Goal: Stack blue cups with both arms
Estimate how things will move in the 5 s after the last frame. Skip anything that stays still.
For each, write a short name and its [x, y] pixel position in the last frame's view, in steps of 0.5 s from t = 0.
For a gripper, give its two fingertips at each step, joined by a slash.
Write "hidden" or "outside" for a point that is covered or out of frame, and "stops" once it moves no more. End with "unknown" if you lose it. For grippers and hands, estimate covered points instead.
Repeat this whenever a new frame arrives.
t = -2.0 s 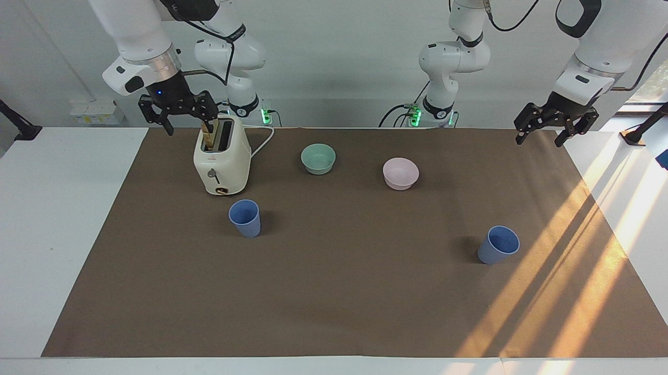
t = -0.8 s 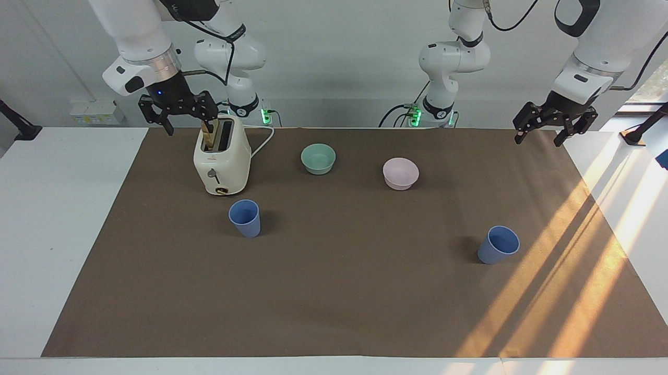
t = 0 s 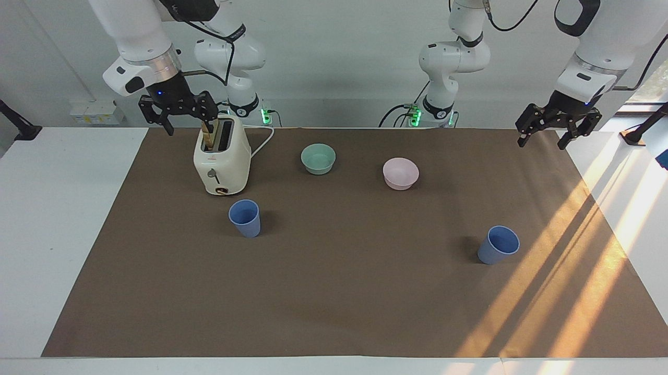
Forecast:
robot's left gripper: [523, 145]/[561, 146] [521, 146]/[559, 148] [522, 148]/[560, 150] [525, 153]/[563, 155] [526, 153]/[565, 157] [525, 157]/[563, 160] [518, 195]/[555, 199] [516, 230]/[551, 234] [515, 240]/[548, 245] [507, 245]/[535, 250] [510, 248]/[514, 249]

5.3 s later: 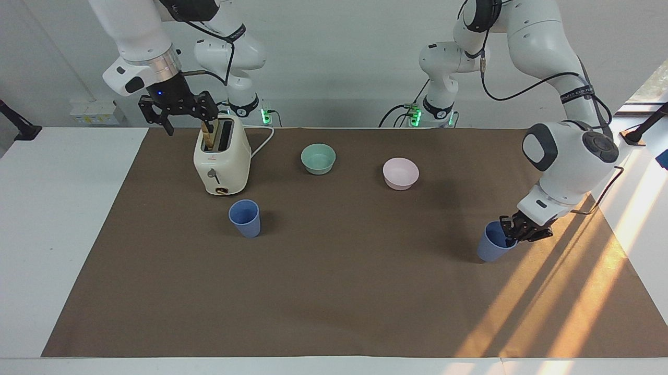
blue cup: [497, 242] [430, 227] [372, 217] [363, 215] stops
blue cup: [244, 218] [244, 218] [244, 218] [244, 218] [244, 218] [244, 218] [244, 218] [245, 218] [247, 215] [259, 206] [303, 190]
robot's left gripper: [510, 245]/[512, 246] [435, 230]/[437, 231] [377, 218]/[379, 218] [367, 212]/[383, 216] [408, 191]/[441, 196] [486, 173]/[523, 176] [510, 166]/[548, 169] [508, 154]/[546, 157] [510, 147]/[549, 150] stops
robot's right gripper: [173, 133]/[210, 131] [173, 133]/[210, 131] [173, 133]/[210, 131] [173, 133]/[210, 131] [175, 144]/[211, 142] [190, 186]/[222, 184] [214, 218]/[245, 216] [226, 221]/[242, 221] [237, 219]/[238, 219] [249, 198]/[251, 198] [304, 186]/[305, 186]

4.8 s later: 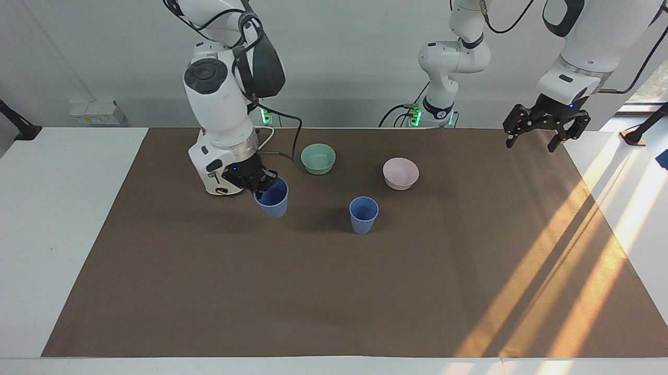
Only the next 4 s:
blue cup: [272, 197] [337, 182] [365, 186] [367, 199] [363, 210] stops
robot's right gripper: [280, 192]/[281, 192] [321, 179]/[323, 179] [350, 183]/[351, 183] [353, 195]/[355, 196] [343, 196]/[361, 199] [279, 169]/[314, 175] [205, 126]/[244, 130] [142, 116]/[182, 119] [147, 132]/[185, 136]

